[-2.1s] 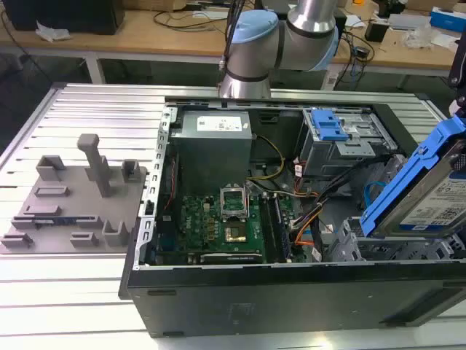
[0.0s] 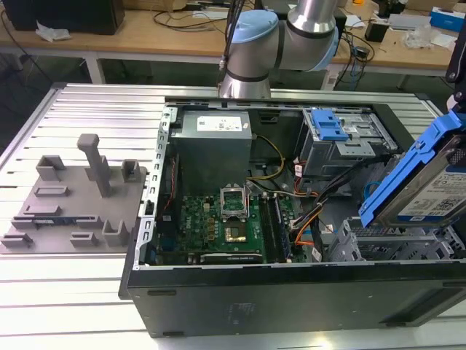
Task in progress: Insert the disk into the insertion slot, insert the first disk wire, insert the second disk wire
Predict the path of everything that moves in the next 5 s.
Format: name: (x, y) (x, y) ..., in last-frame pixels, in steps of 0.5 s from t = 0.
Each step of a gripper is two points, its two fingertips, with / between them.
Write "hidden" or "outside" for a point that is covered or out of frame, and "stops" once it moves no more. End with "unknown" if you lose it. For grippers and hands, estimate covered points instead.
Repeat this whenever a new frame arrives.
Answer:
hard disk in blue caddy: (441, 174) (441, 174) (442, 174) (445, 175) (444, 175) (443, 174) (440, 171) (438, 168) (435, 166) (433, 168) (431, 170)
gripper: (446, 134)/(462, 155) (445, 134)/(462, 155) (448, 134)/(465, 155) (446, 134)/(462, 155) (446, 134)/(462, 155) (445, 134)/(462, 155) (443, 131)/(459, 151) (439, 128)/(455, 147) (435, 126)/(450, 146) (432, 129)/(447, 148) (431, 131)/(445, 150)

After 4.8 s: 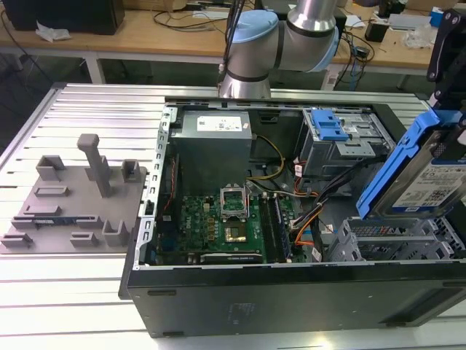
hard disk in blue caddy: (432, 169) (430, 172) (427, 175) (426, 177) (423, 180) (422, 182) (421, 184) (420, 186) (417, 190) (414, 195) (410, 201)
gripper: (431, 130)/(446, 149) (429, 134)/(443, 153) (427, 138)/(440, 157) (425, 140)/(439, 159) (424, 143)/(437, 162) (422, 146)/(434, 165) (420, 149)/(433, 168) (419, 152)/(431, 171) (417, 156)/(429, 175) (413, 161)/(425, 180) (409, 168)/(420, 187)

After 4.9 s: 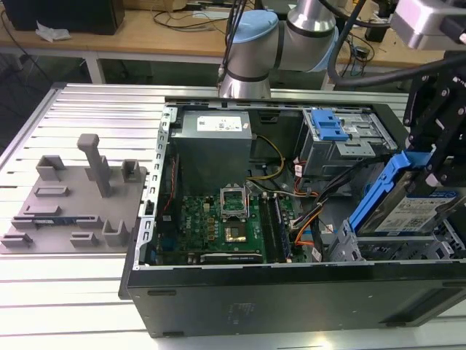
hard disk in blue caddy: (411, 200) (407, 205) (399, 217) (390, 230) (381, 242) stops
gripper: (410, 167)/(421, 186) (405, 173)/(416, 192) (402, 179)/(412, 198) (399, 176)/(415, 204) (399, 176)/(415, 204) (399, 176)/(415, 204) (399, 175)/(415, 204) (398, 173)/(413, 201) (391, 165)/(407, 188) (393, 170)/(411, 191) (398, 168)/(418, 188)

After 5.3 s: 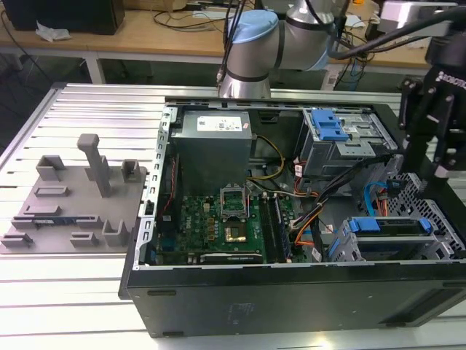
gripper: (411, 168)/(432, 187) (426, 171)/(449, 190) (428, 171)/(452, 187) (424, 168)/(447, 183) (421, 169)/(438, 181) (419, 172)/(431, 181) (413, 173)/(424, 182) (406, 165)/(416, 172) (401, 161)/(411, 168) (399, 167)/(408, 174) (399, 169)/(408, 176)

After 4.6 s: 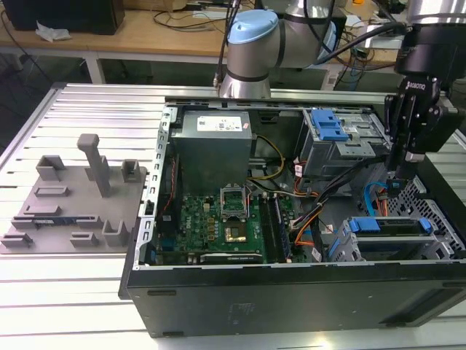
gripper: (399, 168)/(408, 175) (397, 168)/(409, 176) (396, 168)/(408, 175) (397, 170)/(409, 177) (395, 173)/(406, 180) (394, 174)/(405, 182) (394, 175)/(405, 182) (395, 177)/(403, 182) stops

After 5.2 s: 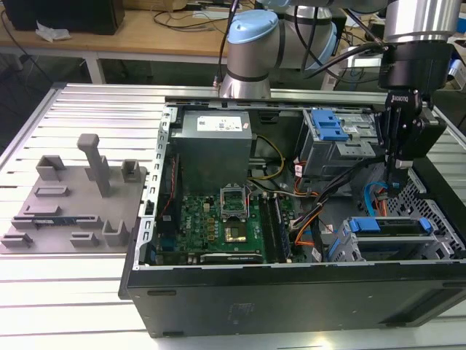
gripper: (397, 180)/(400, 181) (397, 180)/(400, 182) (403, 181)/(405, 182) (402, 180)/(404, 182) (400, 180)/(403, 181) (395, 178)/(397, 180) (400, 176)/(402, 178) (403, 180)/(405, 183) (405, 186)/(407, 189) (401, 184)/(403, 187) (398, 182)/(400, 185)

